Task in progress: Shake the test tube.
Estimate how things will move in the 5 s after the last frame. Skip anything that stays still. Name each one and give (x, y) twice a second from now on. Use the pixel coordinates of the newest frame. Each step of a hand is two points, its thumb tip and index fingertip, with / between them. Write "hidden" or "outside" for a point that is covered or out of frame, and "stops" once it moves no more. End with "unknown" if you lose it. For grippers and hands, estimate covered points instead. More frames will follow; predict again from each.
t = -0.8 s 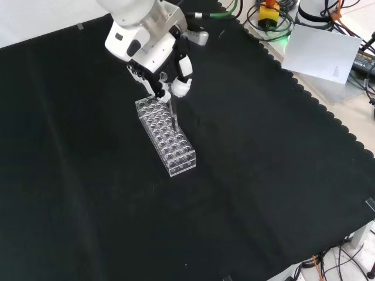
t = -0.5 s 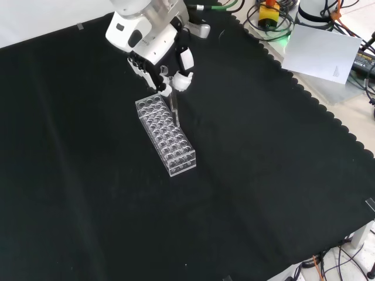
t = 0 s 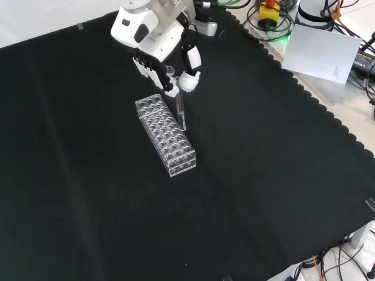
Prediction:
clear test tube: (180, 104) (183, 108) (170, 95) (145, 57) (135, 50) (137, 69) (139, 88) (156, 98) (158, 91) (144, 65) (139, 56)
white five-fingered robot hand: (184, 83)/(175, 93) (187, 87)/(178, 97) (175, 77)/(165, 86) (150, 42)/(138, 47) (141, 33)/(128, 37) (144, 48)/(132, 54) (147, 62)/(135, 70) (162, 74)/(151, 83) (164, 70)/(153, 78) (150, 48)/(139, 54) (146, 40)/(134, 44)

